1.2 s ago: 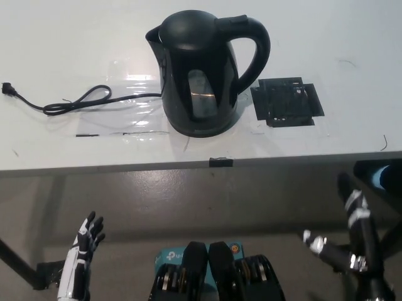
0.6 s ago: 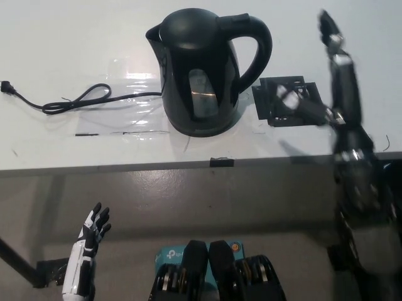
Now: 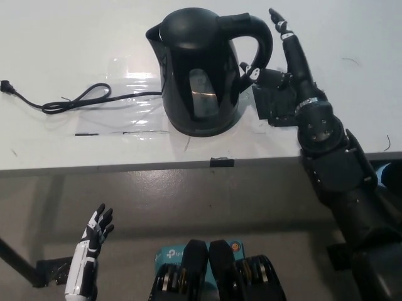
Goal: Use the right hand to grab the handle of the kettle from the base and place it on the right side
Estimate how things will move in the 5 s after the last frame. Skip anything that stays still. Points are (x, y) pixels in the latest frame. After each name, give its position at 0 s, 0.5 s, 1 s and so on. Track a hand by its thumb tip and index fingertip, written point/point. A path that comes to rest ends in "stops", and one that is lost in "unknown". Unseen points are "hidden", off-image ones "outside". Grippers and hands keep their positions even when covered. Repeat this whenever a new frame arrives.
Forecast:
black electric kettle: (203, 71) (200, 70) (200, 69) (202, 69) (202, 68) (203, 61) (215, 41) (253, 13) (297, 9) (298, 38) (296, 58)
right robot hand: (242, 64)/(271, 9) (238, 62)/(263, 4) (234, 45)/(262, 0) (236, 42)/(261, 0) (236, 28)/(252, 0) (238, 26)/(244, 6) (250, 20)/(258, 5) (298, 6)/(305, 0) (344, 3)/(351, 0) (337, 29)/(345, 4) (332, 48)/(347, 6)

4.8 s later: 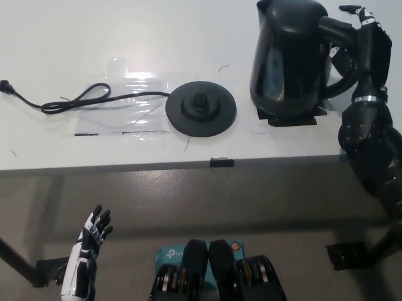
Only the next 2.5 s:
left robot hand: (86, 229)/(100, 205) (87, 231)/(100, 208) (87, 232)/(100, 208) (87, 232)/(100, 208) (87, 233)/(100, 209) (96, 218)/(110, 195)
right robot hand: (332, 48)/(340, 8) (334, 48)/(358, 2) (330, 73)/(359, 18) (345, 66)/(386, 1) (345, 123)/(396, 50) (308, 215)/(351, 149)

